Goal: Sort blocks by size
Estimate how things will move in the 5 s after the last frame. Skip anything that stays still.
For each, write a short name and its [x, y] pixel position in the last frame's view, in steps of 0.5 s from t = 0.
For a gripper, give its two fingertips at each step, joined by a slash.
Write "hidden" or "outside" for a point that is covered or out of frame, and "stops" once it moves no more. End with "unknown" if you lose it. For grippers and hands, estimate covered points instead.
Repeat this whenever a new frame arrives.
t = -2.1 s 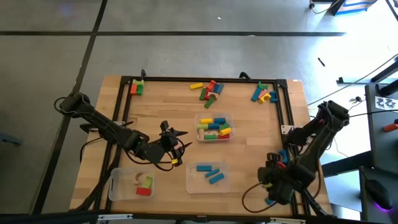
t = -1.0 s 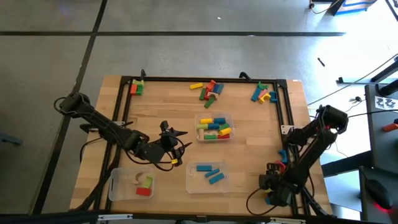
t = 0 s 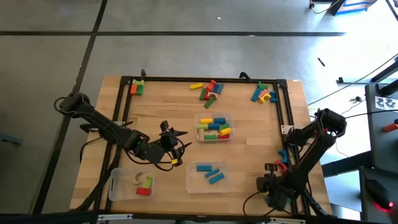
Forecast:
blue rectangular block: hidden hidden [220, 178] [219, 176] [219, 182] [218, 184] [216, 189] stops
robot's right gripper: [264, 188]/[264, 183] [242, 192]/[241, 186] [218, 181]/[218, 176] [217, 179]/[216, 174] [215, 185]/[214, 180] [215, 187]/[214, 181] [219, 194]/[216, 185] [236, 197]/[233, 187] [263, 207]/[262, 198] [273, 201]/[273, 192] [273, 202]/[272, 192]

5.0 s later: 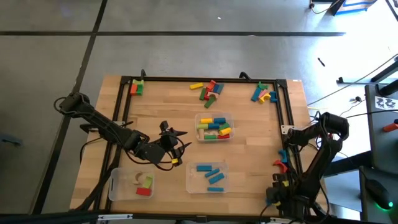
blue rectangular block: [273, 196] hidden hidden hidden [242, 193] [219, 183] [215, 182] stops
robot's right gripper: [273, 202]/[272, 192] [270, 201]/[267, 192] [269, 198]/[268, 195] [261, 198]/[261, 196] [239, 194]/[238, 191] [214, 185]/[214, 181] [209, 184]/[209, 181] [210, 185]/[210, 181] [210, 188]/[209, 179] [227, 163]/[228, 153] [252, 116]/[258, 110]

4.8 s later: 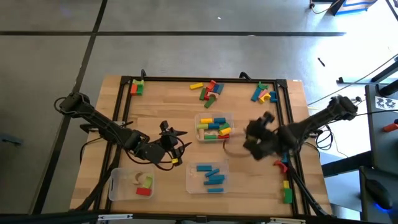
robot's right gripper: [243, 129]/[249, 121] [254, 108]/[259, 104] [255, 96]/[255, 96] [253, 97]/[253, 97] [246, 110]/[247, 110] [251, 103]/[252, 103] [257, 107]/[257, 106] [257, 115]/[257, 115] [255, 126]/[255, 126] [258, 128]/[258, 128] [259, 134]/[263, 129]

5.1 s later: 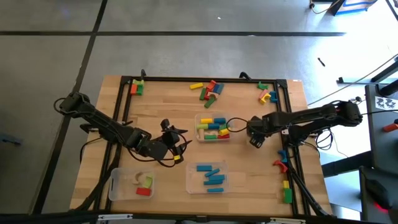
blue rectangular block: hidden hidden hidden [239, 138] [230, 151] [219, 169] [216, 177] [212, 185] stops
robot's right gripper: [257, 136]/[262, 130] [256, 140]/[260, 134] [255, 139]/[258, 135] [244, 140]/[246, 136] [231, 155]/[232, 150] [219, 176]/[218, 170] [216, 184]/[215, 177] [226, 185]/[224, 174] [248, 183]/[249, 171] [266, 177]/[268, 165] [279, 172]/[282, 162]

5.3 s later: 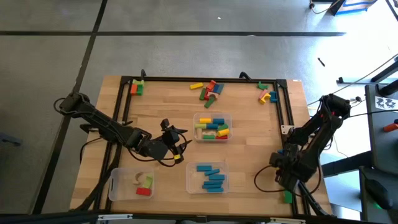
red arch block: hidden hidden hidden [264, 174] [246, 173] [222, 172] [195, 173] [165, 181] [149, 180] [145, 181] [140, 181]
blue arch block: [283, 156] hidden hidden [275, 161] hidden hidden [277, 162] stops
robot's left gripper: [188, 131]/[192, 140] [188, 131]/[192, 140] [188, 131]/[192, 140] [188, 131]/[192, 140] [188, 132]/[192, 141] [183, 145]/[185, 155] [177, 143]/[179, 153] [177, 142]/[179, 152] [178, 134]/[180, 145] stops
robot's right gripper: [279, 168]/[282, 159] [277, 169]/[280, 161] [275, 168]/[276, 166] [265, 173]/[265, 172] [248, 171]/[248, 169] [219, 172]/[219, 170] [191, 173]/[191, 171] [162, 180]/[162, 178] [146, 179]/[146, 176] [143, 178]/[144, 173] [146, 182]/[147, 172]

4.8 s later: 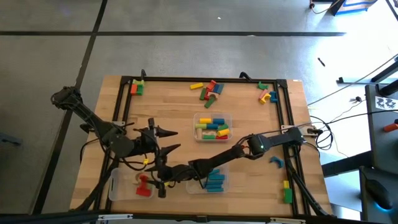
red arch block: [143, 182] [135, 180] stops
robot's left gripper: [178, 134]/[181, 144] [175, 132]/[177, 142] [170, 128]/[173, 138] [170, 129]/[173, 137] [171, 126]/[176, 134] [173, 127]/[177, 136] [174, 120]/[179, 128] [174, 118]/[179, 125] [174, 119]/[179, 127] [173, 123]/[177, 131] [170, 135]/[172, 145]
robot's right gripper: [143, 180]/[144, 171] [153, 184]/[153, 174] [179, 183]/[178, 173] [211, 158]/[213, 149] [240, 124]/[245, 117] [260, 104]/[266, 99] [263, 98]/[269, 94] [259, 101]/[266, 98] [259, 102]/[265, 99] [261, 101]/[263, 101] [251, 110]/[252, 109]

